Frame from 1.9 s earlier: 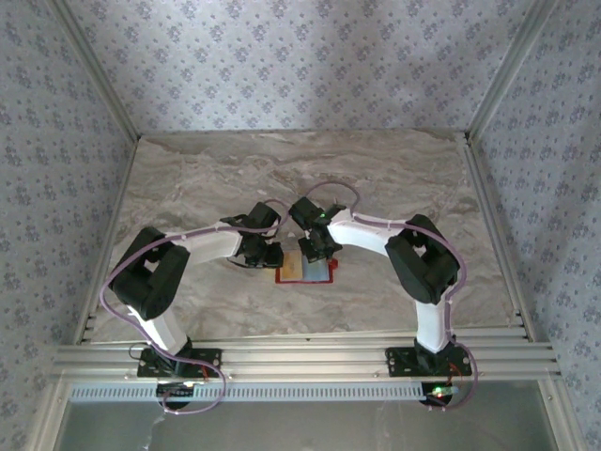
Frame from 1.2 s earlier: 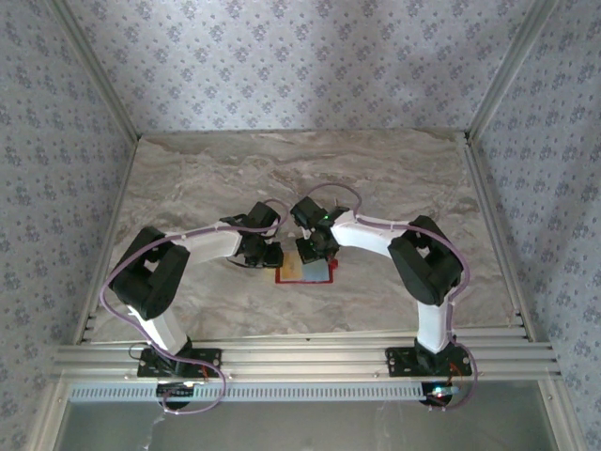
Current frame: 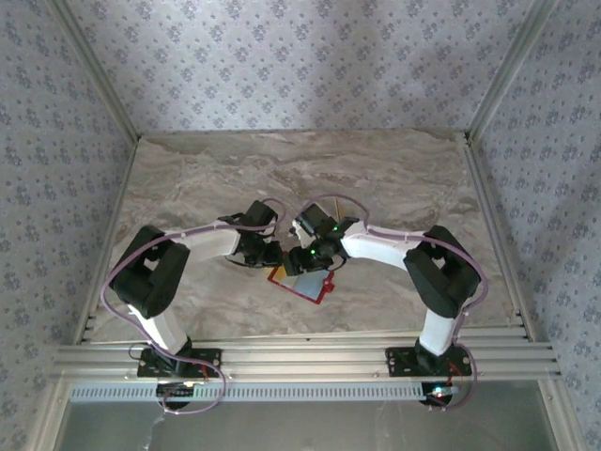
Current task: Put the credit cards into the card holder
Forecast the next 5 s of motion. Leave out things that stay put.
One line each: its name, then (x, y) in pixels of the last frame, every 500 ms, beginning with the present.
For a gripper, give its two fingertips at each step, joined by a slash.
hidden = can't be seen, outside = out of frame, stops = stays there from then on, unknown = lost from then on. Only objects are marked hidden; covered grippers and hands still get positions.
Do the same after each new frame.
robot's left gripper: (275, 266)/(280, 266) (276, 266)/(280, 266) (276, 267)/(280, 266) (275, 267)/(280, 265) (275, 265)/(280, 263) (264, 272)/(273, 269) (264, 270)/(274, 267) (264, 268)/(274, 266) (287, 231)/(290, 230) (325, 214)/(325, 214) (341, 211)/(341, 211)
robot's right gripper: (288, 271)/(304, 268) (288, 279)/(305, 275) (284, 279)/(301, 275) (294, 270)/(311, 266) (294, 260)/(312, 254) (322, 219)/(340, 216) (327, 213)/(340, 210) (336, 212)/(340, 210) (340, 212)/(340, 212) (351, 211)/(352, 211) (352, 212)/(353, 212)

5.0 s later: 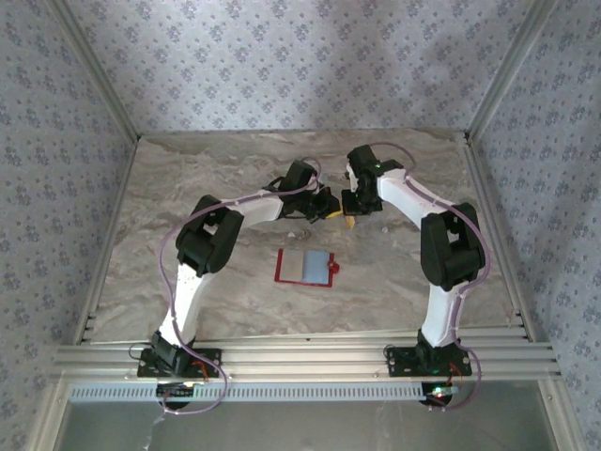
robot's left gripper: (341, 211)/(341, 211) (350, 211)/(350, 211) (351, 216)/(352, 216) stops

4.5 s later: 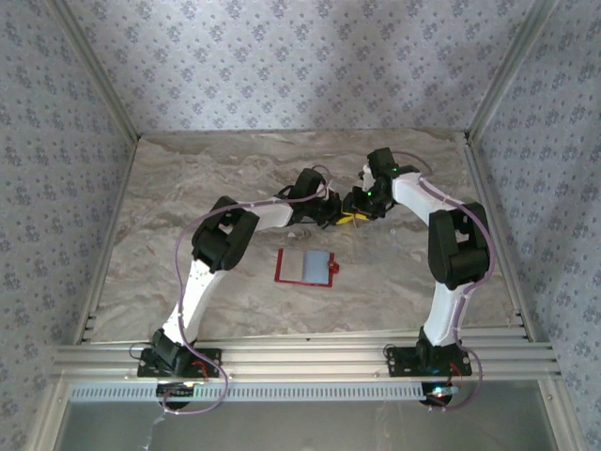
robot's right gripper: (345, 213)/(355, 216) (342, 213)/(352, 217) (344, 212)/(351, 215) (347, 212)/(350, 214) (348, 212)/(349, 213) (346, 211)/(347, 211) (345, 212)/(346, 213) (352, 217)/(358, 219) (352, 220)/(359, 221) (356, 221)/(357, 221) (362, 215)/(363, 215)

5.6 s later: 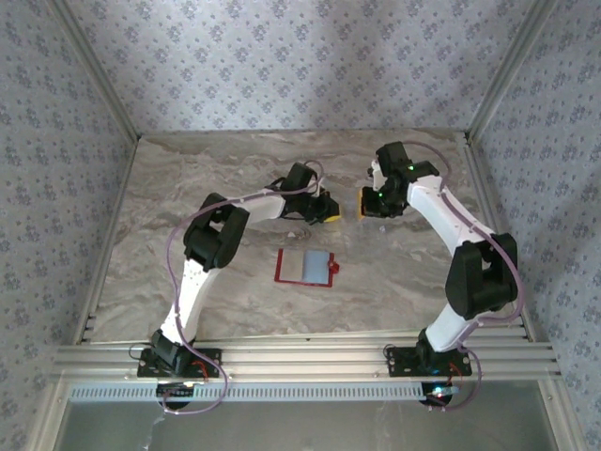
orange credit card: (361, 205) (360, 218) (359, 232) (357, 240) (355, 240) (354, 238) (355, 236) (358, 233) (362, 227) stops
orange credit card: (360, 205) (359, 218) (359, 232) (357, 240) (355, 240) (354, 238) (355, 236) (358, 233) stops
robot's left gripper: (339, 217)/(340, 216) (336, 216)/(338, 215) (334, 215)/(336, 214) (342, 220)/(344, 219) (356, 232)/(357, 232) (353, 240)/(353, 240) (352, 239)/(353, 239) (350, 242)/(351, 242) (349, 240)/(349, 240) (348, 239)/(348, 238) (346, 234)/(347, 234)
robot's right gripper: (365, 213)/(366, 213) (363, 235)/(364, 235) (367, 244)/(367, 244) (362, 247)/(363, 247) (360, 246)/(362, 247) (352, 243)/(360, 244) (351, 241)/(359, 243) (353, 235)/(362, 237) (357, 229)/(366, 230) (353, 225)/(362, 226) (360, 225)/(361, 225)

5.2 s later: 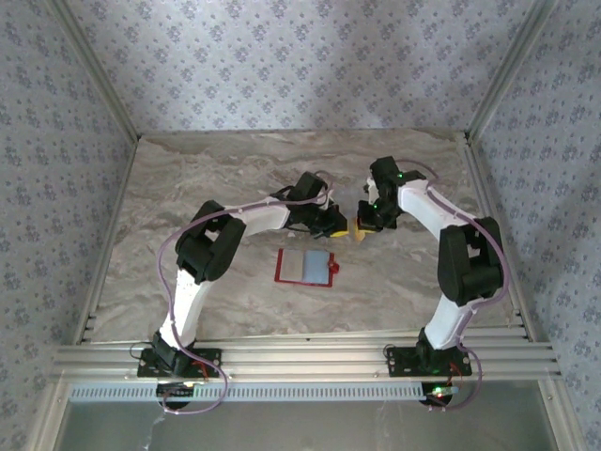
robot's left gripper: (347, 232)/(348, 232) (355, 224)/(356, 224) (358, 231)/(358, 230) (358, 231)/(359, 231) (358, 231)/(359, 230) (358, 231)/(359, 230) (358, 230)/(359, 230) (357, 229)/(358, 229) (358, 226)/(359, 226) (366, 225)/(367, 225) (365, 231)/(366, 230)

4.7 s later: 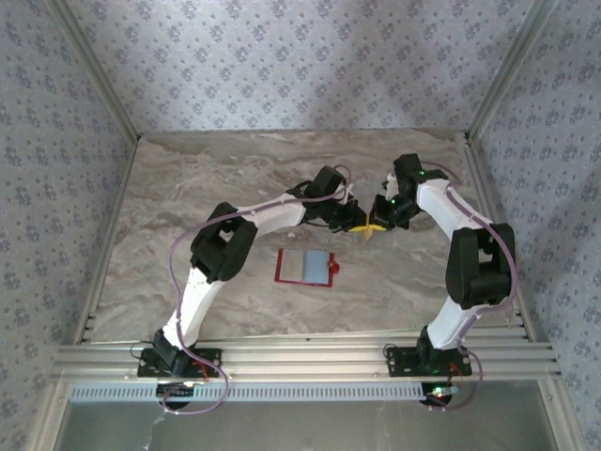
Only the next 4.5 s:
orange credit card: (368, 227) (371, 225) (376, 219) (383, 213) (369, 214) (339, 228) (327, 242) (315, 256) (309, 263) (306, 263)
robot's left gripper: (366, 227)/(368, 227) (365, 232)/(366, 231) (364, 233)/(366, 232) (357, 227)/(362, 226) (326, 227)/(336, 224) (266, 251)/(284, 245) (261, 261)/(276, 256) (266, 261)/(274, 259) (268, 261)/(274, 259) (271, 262)/(273, 261)
robot's right gripper: (370, 225)/(371, 226) (372, 225)/(373, 225) (379, 219)/(380, 219) (387, 213)/(388, 213) (379, 213)/(379, 214) (333, 233)/(333, 233) (313, 251)/(314, 251) (316, 264)/(317, 265) stops

